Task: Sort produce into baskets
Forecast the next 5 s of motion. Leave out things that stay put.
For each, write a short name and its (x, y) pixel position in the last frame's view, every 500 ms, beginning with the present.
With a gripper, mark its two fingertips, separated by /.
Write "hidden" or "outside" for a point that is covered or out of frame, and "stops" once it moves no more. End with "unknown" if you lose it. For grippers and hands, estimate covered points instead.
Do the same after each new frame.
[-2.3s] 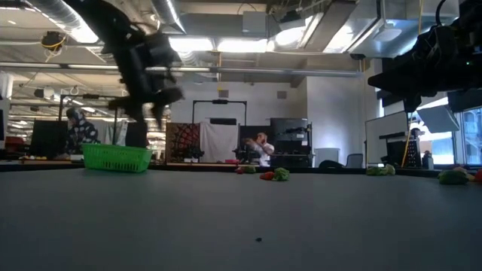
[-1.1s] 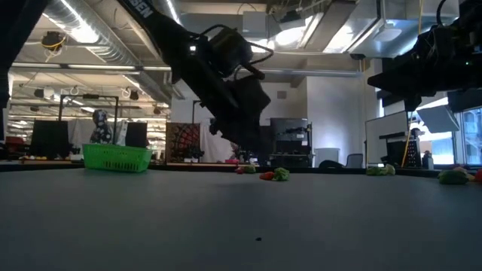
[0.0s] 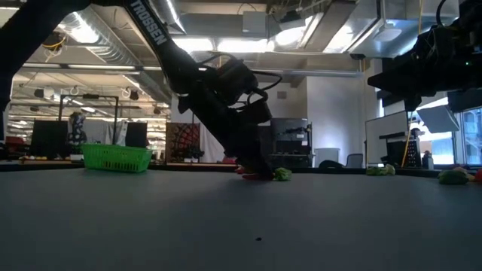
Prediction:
red chili pepper: (257, 177) (256, 157) (213, 82) hidden hidden hidden hidden hidden hidden hidden hidden
robot's left gripper: (267, 183)/(268, 184) (268, 154)/(269, 153) (233, 88)/(234, 85) (111, 57)/(111, 49) outside outside outside (47, 92)/(61, 78) (173, 97)/(189, 92) (224, 116)/(238, 112) (224, 141)/(238, 138)

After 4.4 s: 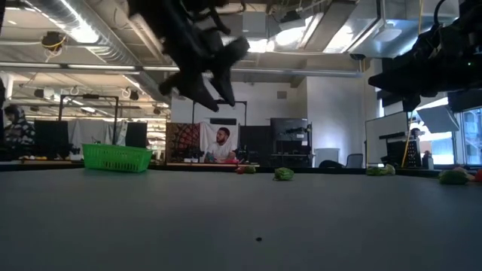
small green vegetable: (250, 169) (250, 169) (250, 169) (250, 169) (250, 169) (254, 168) (258, 169) stops
robot's left gripper: (219, 110)/(233, 106) (219, 138)/(233, 136) (236, 153)/(249, 151) (237, 159)/(248, 157) (240, 167)/(247, 164) (244, 169)/(247, 166) (246, 167)/(246, 167) (256, 147)/(257, 146) (246, 167)/(255, 165) (241, 170)/(249, 168) (220, 174)/(229, 173)

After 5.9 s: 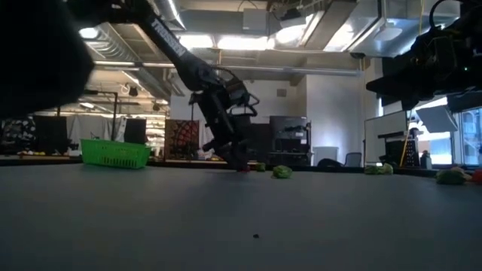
robot's left gripper: (241, 171)/(247, 170) (248, 170)/(248, 170) (248, 132)/(248, 132) (237, 99)/(237, 99) (223, 105)/(223, 105) (226, 100)/(226, 100) (226, 99)/(226, 98) (225, 101)/(225, 101) stops
robot's right gripper: (371, 91)/(371, 91) (371, 91)/(371, 91) (370, 88)/(370, 89) (363, 99)/(363, 99) (335, 102)/(336, 102) (287, 117)/(287, 117) (255, 147)/(260, 148) (245, 162)/(251, 164) (251, 163)/(257, 166) (247, 156)/(249, 159) (245, 161)/(245, 161)

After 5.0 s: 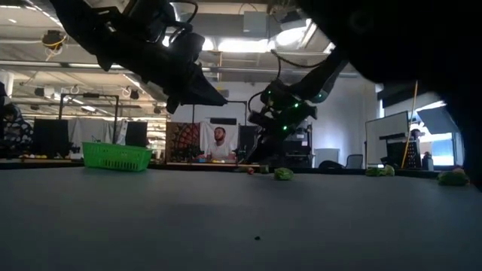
red chili pepper: (251, 171) (282, 172) (307, 172) (305, 172) (304, 172) (302, 172) (291, 160) (273, 138) (255, 117) (242, 103) (239, 93)
robot's left gripper: (224, 103)/(224, 102) (224, 103)/(224, 103) (224, 103)/(224, 103) (224, 103)/(224, 103) (224, 103)/(224, 103) (224, 103)/(224, 103) (224, 103)/(224, 103) (223, 105)/(225, 102) (222, 106)/(228, 96) (228, 94)/(232, 84) (226, 97)/(231, 89)
robot's right gripper: (245, 161)/(245, 161) (263, 174)/(263, 174) (285, 154)/(285, 154) (309, 167)/(311, 166) (308, 172)/(311, 172) (300, 176)/(304, 177) (301, 177)/(301, 177) (291, 153)/(291, 153) (262, 120)/(262, 121) (243, 99)/(242, 99) (242, 91)/(242, 91)

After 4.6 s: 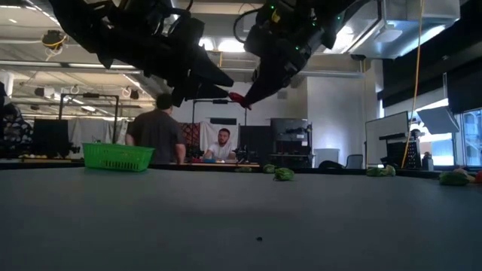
red chili pepper: (240, 100) (239, 92) (236, 89) (225, 83) (180, 64) (135, 45) hidden hidden hidden hidden hidden
robot's left gripper: (228, 95)/(232, 85) (226, 97)/(231, 89) (234, 78)/(236, 73) (231, 82)/(232, 80) (205, 67)/(205, 64) (160, 43)/(159, 40) outside outside outside outside outside
robot's right gripper: (242, 98)/(241, 98) (242, 90)/(242, 90) (235, 80)/(235, 80) (247, 73)/(246, 76) (289, 86)/(284, 91) (291, 103)/(287, 107) (291, 103)/(287, 107) (286, 100)/(282, 104) (289, 108)/(285, 112) (286, 107)/(282, 110) (286, 113)/(283, 114)

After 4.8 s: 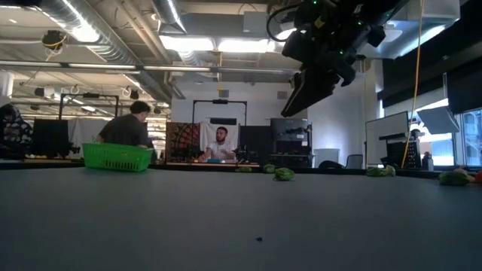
green leafy vegetable: (283, 174) (283, 174) (283, 174) (284, 172) (287, 156) (346, 90) hidden hidden hidden hidden hidden
robot's left gripper: outside (67, 69)/(52, 44) (124, 119)/(117, 110) (151, 127)/(149, 121) (161, 118)/(161, 112) (167, 111)/(167, 104) (178, 96)/(178, 88) stops
robot's right gripper: (286, 111)/(283, 112) (293, 119)/(291, 121) (291, 154)/(289, 152) (282, 180)/(279, 177) (288, 159)/(288, 159) (345, 86)/(343, 88) outside outside outside outside (446, 107)/(435, 106)

